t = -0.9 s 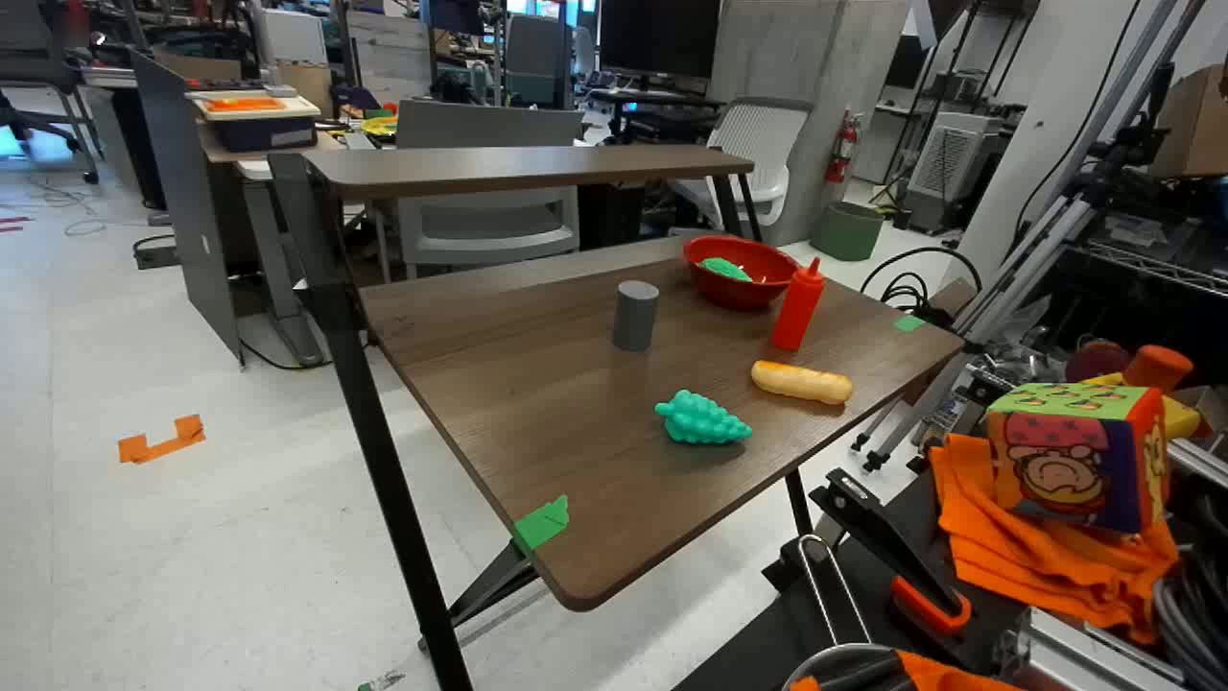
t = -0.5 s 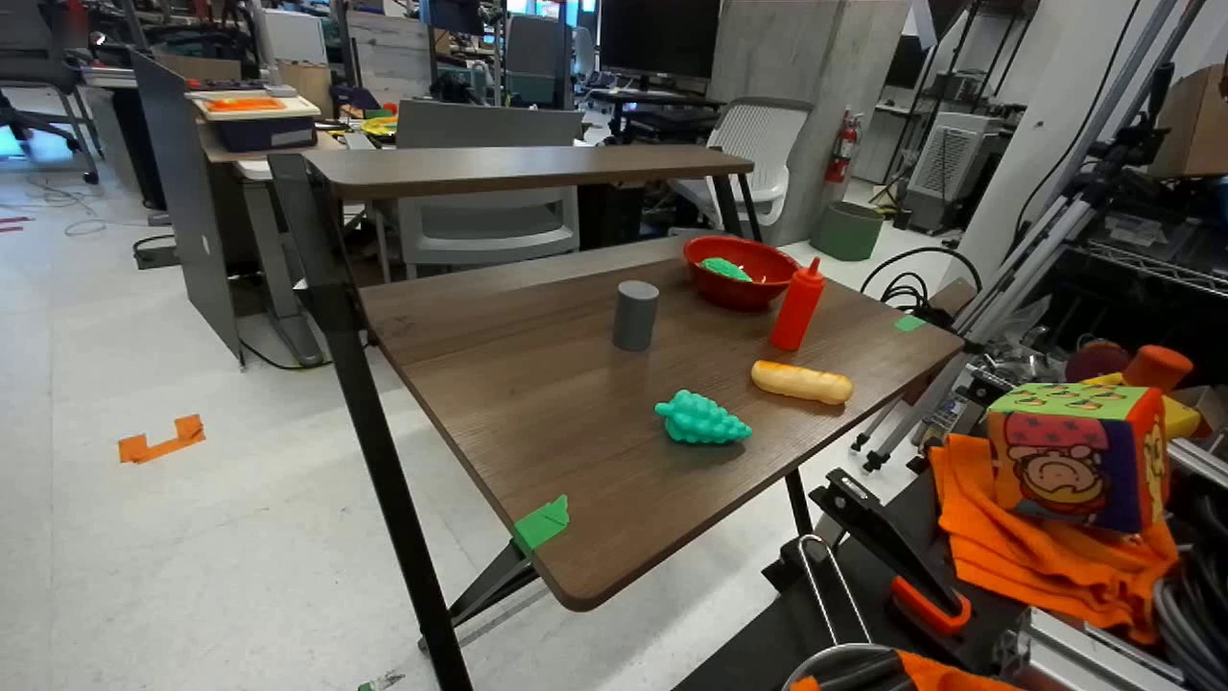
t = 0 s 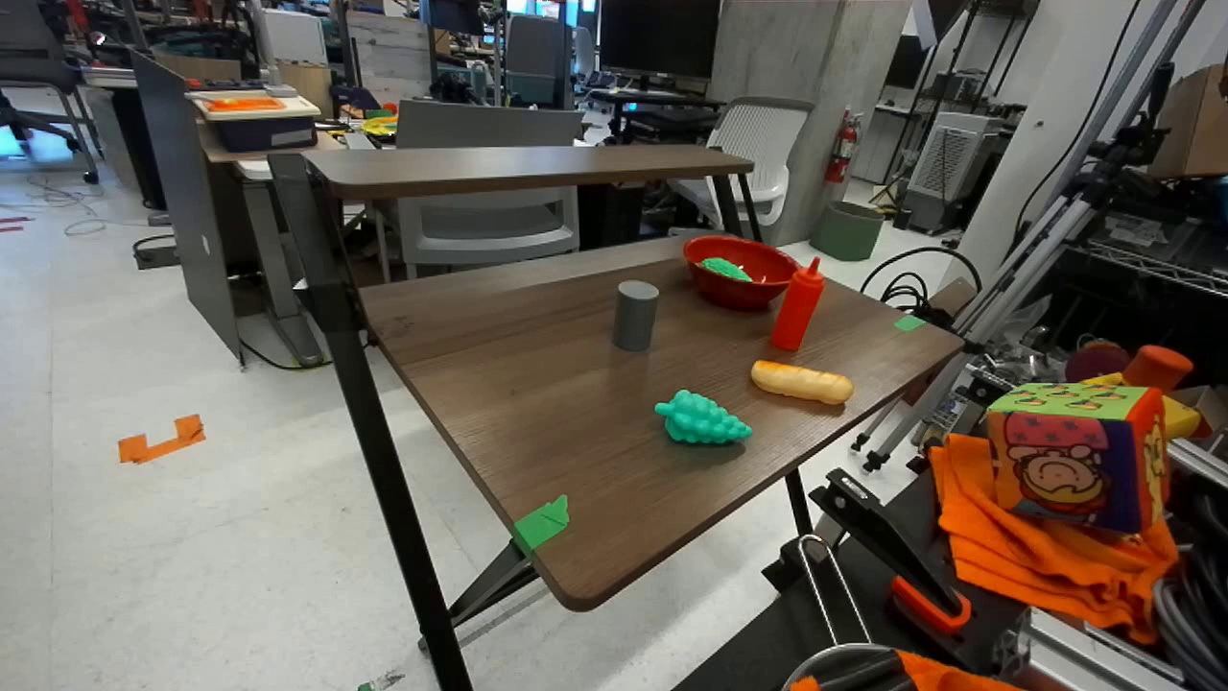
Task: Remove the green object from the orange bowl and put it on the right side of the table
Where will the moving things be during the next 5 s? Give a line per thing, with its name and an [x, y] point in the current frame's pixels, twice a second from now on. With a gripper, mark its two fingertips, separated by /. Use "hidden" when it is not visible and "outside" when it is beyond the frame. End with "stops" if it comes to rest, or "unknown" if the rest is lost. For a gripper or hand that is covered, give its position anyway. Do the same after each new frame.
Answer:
green bumpy toy gourd: [725, 271] [725, 271] [725, 271] [725, 271] [725, 271] [725, 271] [725, 271] [725, 271] [732, 271] [736, 238] [795, 236]
gripper: outside outside [932, 108]/[870, 110] [845, 129]/[785, 134] [786, 168]/[729, 176] [768, 222]/[717, 232] [762, 254]/[716, 266] [755, 269]/[711, 281] [742, 289]/[721, 295] [738, 256]/[716, 261] [808, 211]/[784, 217]

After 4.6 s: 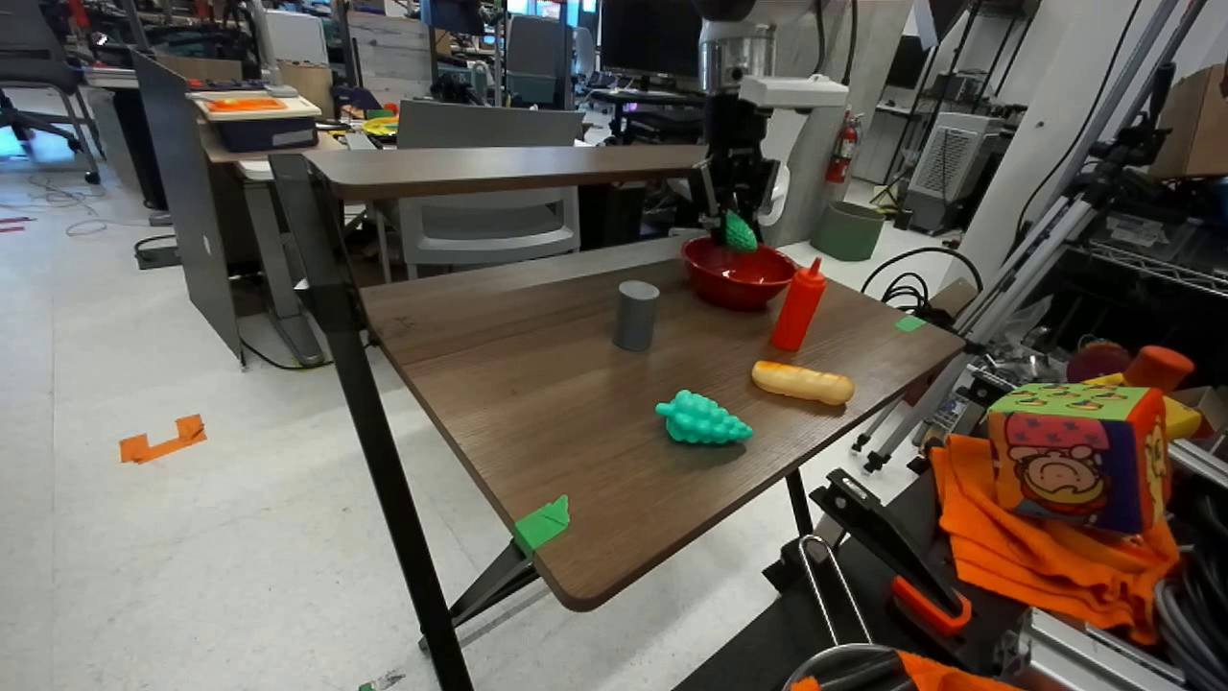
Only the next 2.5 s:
green bumpy toy gourd: [737, 230] [810, 238] [883, 246] [885, 298] stops
gripper: [743, 242]/[721, 247] [829, 213]/[804, 219] [894, 256]/[868, 264] [893, 304]/[870, 316] [899, 288]/[859, 310] [935, 244]/[883, 249]

